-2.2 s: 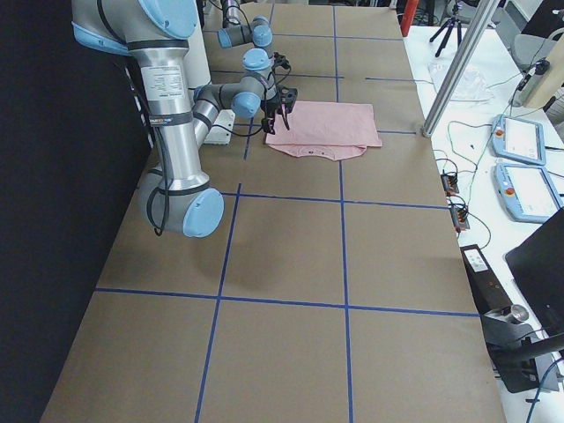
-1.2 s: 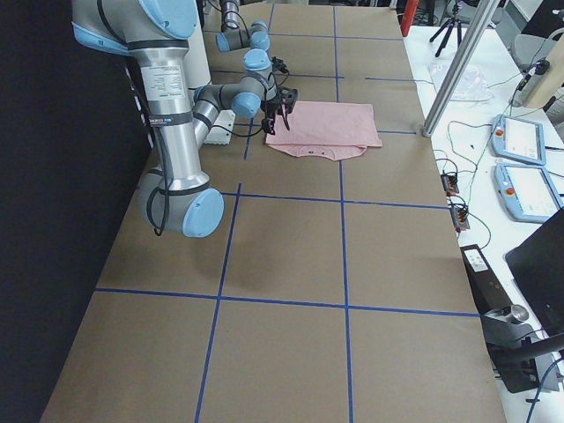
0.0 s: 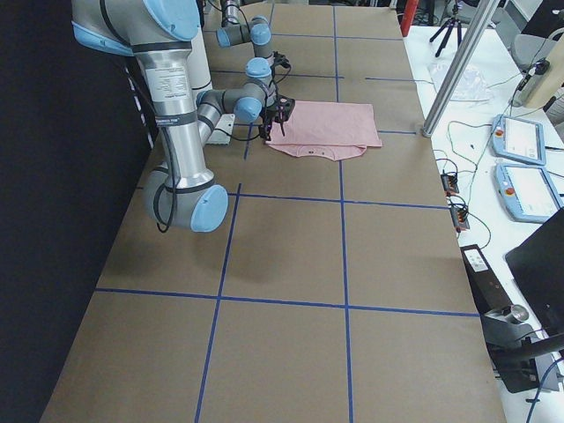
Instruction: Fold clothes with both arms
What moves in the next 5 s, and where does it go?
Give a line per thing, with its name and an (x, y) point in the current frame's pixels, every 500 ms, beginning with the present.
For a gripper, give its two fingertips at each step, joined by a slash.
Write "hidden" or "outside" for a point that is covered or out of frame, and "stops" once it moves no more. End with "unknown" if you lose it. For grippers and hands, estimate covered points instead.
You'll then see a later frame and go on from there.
pink shirt: (323, 128) (323, 128) (323, 128) (323, 128) (323, 128) (323, 128) (323, 128) (323, 128) (323, 128) (318, 127) (305, 127)
robot's left gripper: (271, 101)/(271, 101) (274, 98)/(274, 98) (275, 97)/(275, 97) (275, 97)/(275, 98) (275, 97)/(275, 98) (275, 97)/(275, 98) (275, 98)/(275, 98) (275, 98)/(275, 98) (275, 97)/(275, 98) (271, 95)/(272, 95) (255, 90)/(255, 90)
robot's right gripper: (277, 124)/(269, 140) (278, 131)/(268, 145) (275, 136)/(265, 149) (275, 136)/(265, 150) (273, 140)/(266, 150) (273, 141)/(267, 149) (273, 141)/(268, 148) (271, 142)/(271, 143) (271, 140)/(271, 140) (269, 135)/(269, 135) (255, 130)/(254, 131)

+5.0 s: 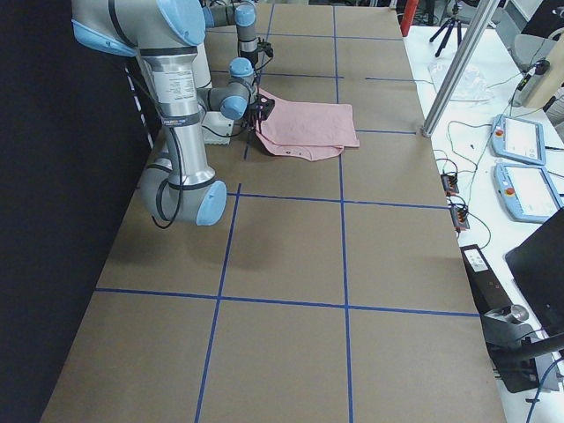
pink shirt: (305, 127) (306, 127) (307, 127) (312, 127) (317, 128) (330, 128) (334, 127) stops
robot's left gripper: (254, 89)/(254, 89) (249, 90)/(249, 90) (270, 84)/(270, 84) (283, 85)/(283, 85) (308, 89)/(308, 89) (345, 90)/(345, 90) (352, 89)/(356, 94) (355, 76)/(362, 83) (355, 42)/(358, 50) (348, 7)/(345, 16) outside/(329, 1)
robot's right gripper: (254, 130)/(254, 131) (254, 130)/(253, 131) (270, 127)/(269, 127) (281, 125)/(281, 125) (313, 125)/(313, 125) (348, 135)/(348, 136) (367, 132)/(362, 141) (381, 133)/(374, 149) (375, 166)/(375, 184) (350, 221)/(357, 245) (321, 256)/(325, 285)

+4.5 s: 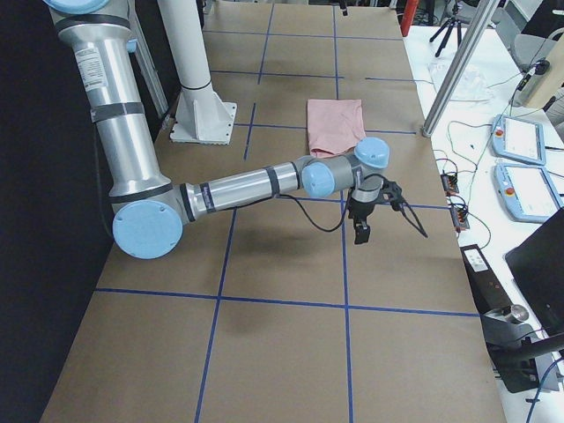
robot's left gripper: (348, 9)/(346, 17) outside/(330, 1) outside/(327, 4) outside/(320, 2) stops
robot's right gripper: (352, 219)/(358, 242) (321, 256)/(326, 284) (320, 256)/(324, 285) (317, 257)/(317, 287) (315, 261)/(314, 292) (316, 260)/(315, 292) (316, 260)/(315, 292) (314, 262)/(312, 293) stops

